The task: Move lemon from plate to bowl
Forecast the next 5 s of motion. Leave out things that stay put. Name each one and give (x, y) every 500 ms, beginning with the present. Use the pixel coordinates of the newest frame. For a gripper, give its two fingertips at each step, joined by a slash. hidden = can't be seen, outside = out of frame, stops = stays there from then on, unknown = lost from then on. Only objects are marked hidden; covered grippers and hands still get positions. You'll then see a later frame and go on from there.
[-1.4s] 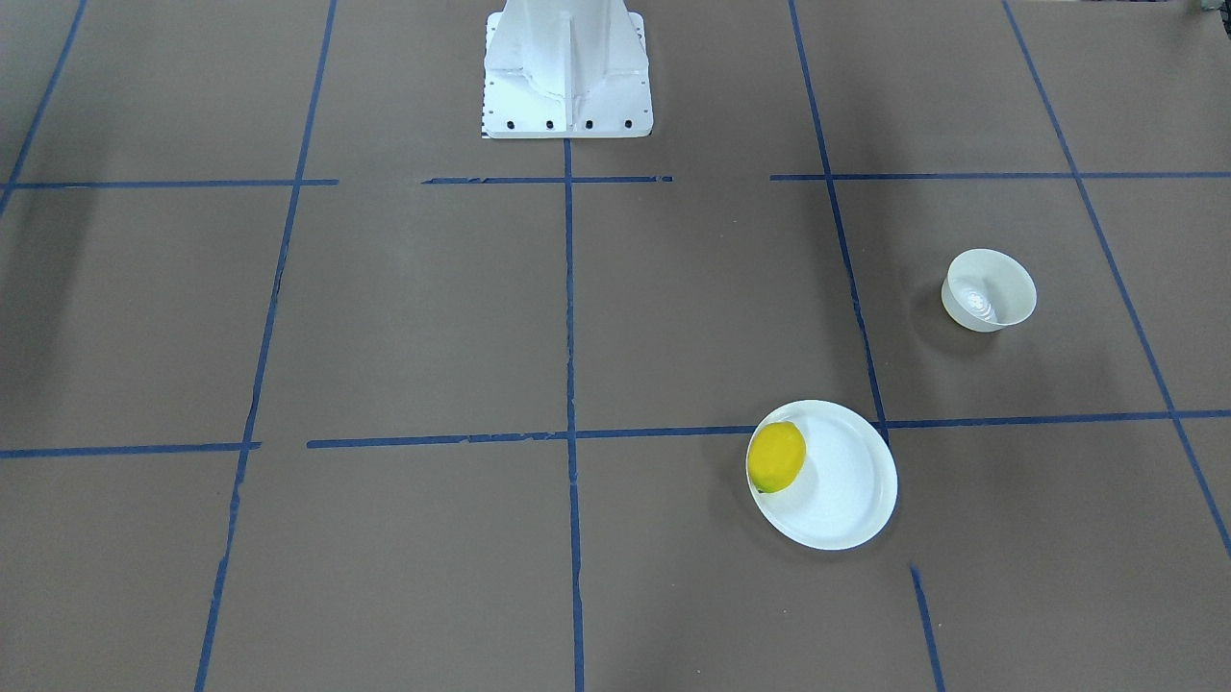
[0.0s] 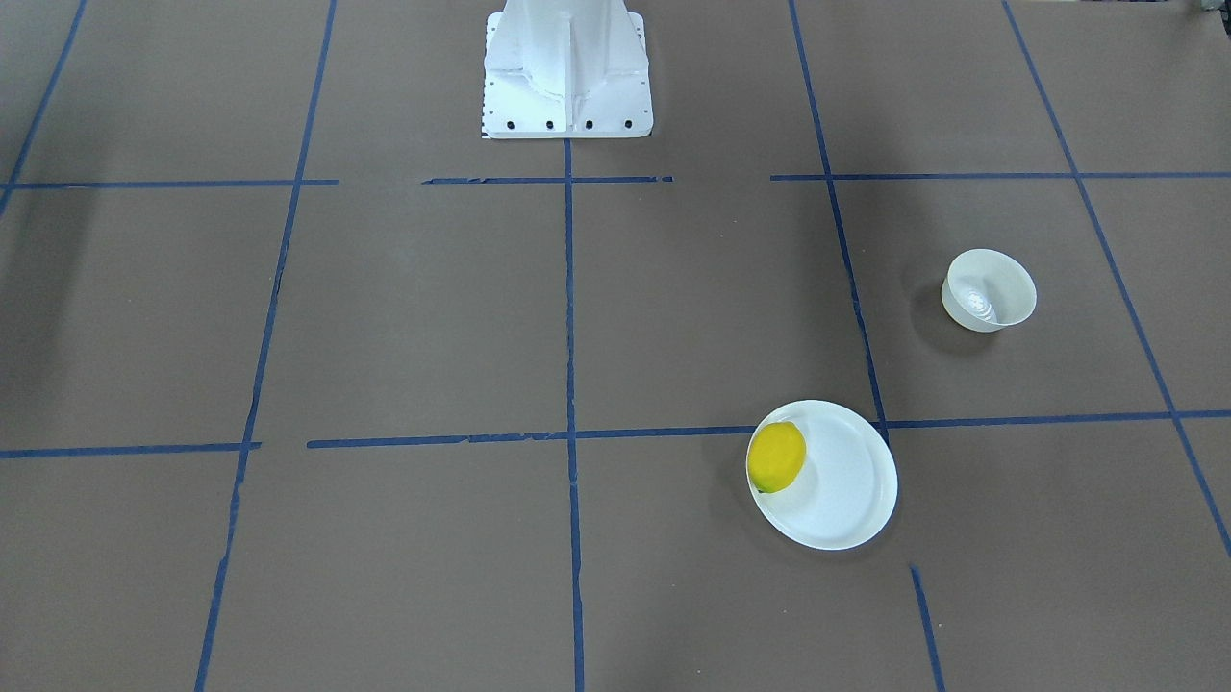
yellow lemon: (775, 456) (775, 456) (775, 456) (775, 456) (775, 456) (777, 458) (778, 461) (792, 460) (885, 437) (977, 415) (1003, 368)
robot's left gripper: outside (1112, 369)/(1030, 344) (951, 425)/(870, 402) (849, 449)/(772, 433) (801, 464)/(727, 451) (802, 469)/(728, 457) (809, 474)/(736, 464) (800, 476)/(746, 468) (866, 477)/(812, 475) (998, 424)/(944, 427) (1051, 356)/(1000, 355)

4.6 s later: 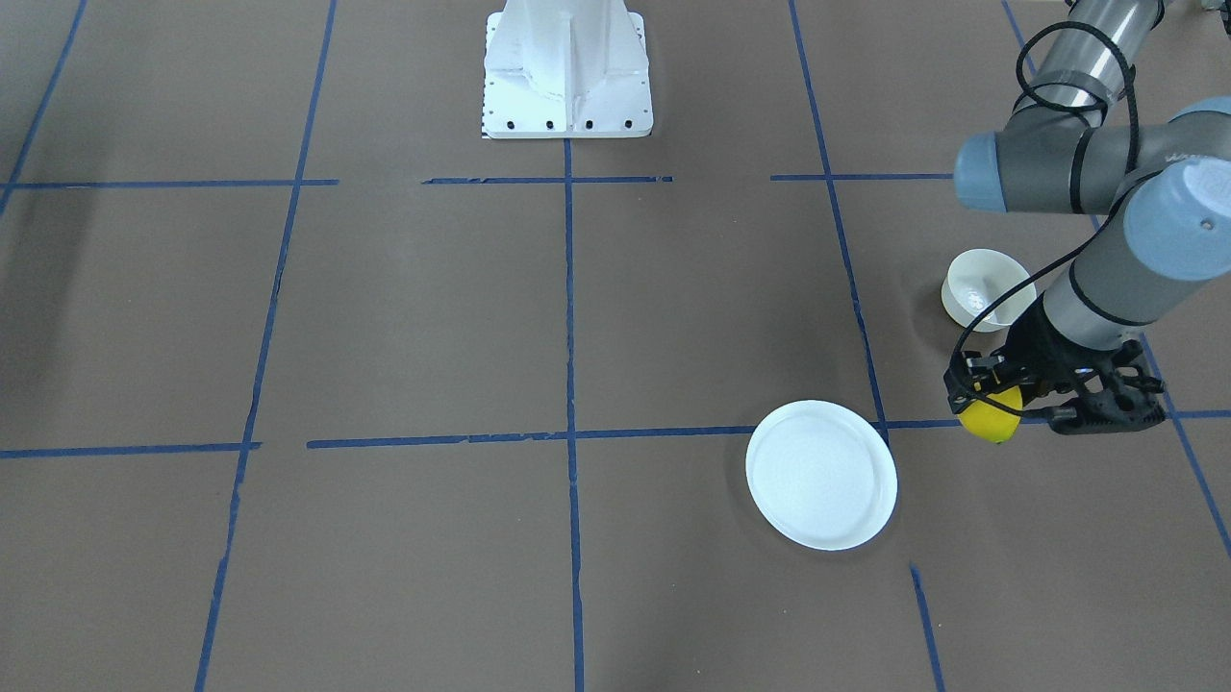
yellow lemon: (991, 411) (1005, 361) (1019, 310) (1011, 294) (994, 290) stops
robot's left gripper: (1009, 413)/(955, 415) (1056, 348)/(1006, 347) (1049, 312)/(1005, 311) (1019, 293)/(977, 292) (1027, 289)/(973, 288) (1062, 285)/(999, 278) outside/(1173, 262) outside outside outside outside

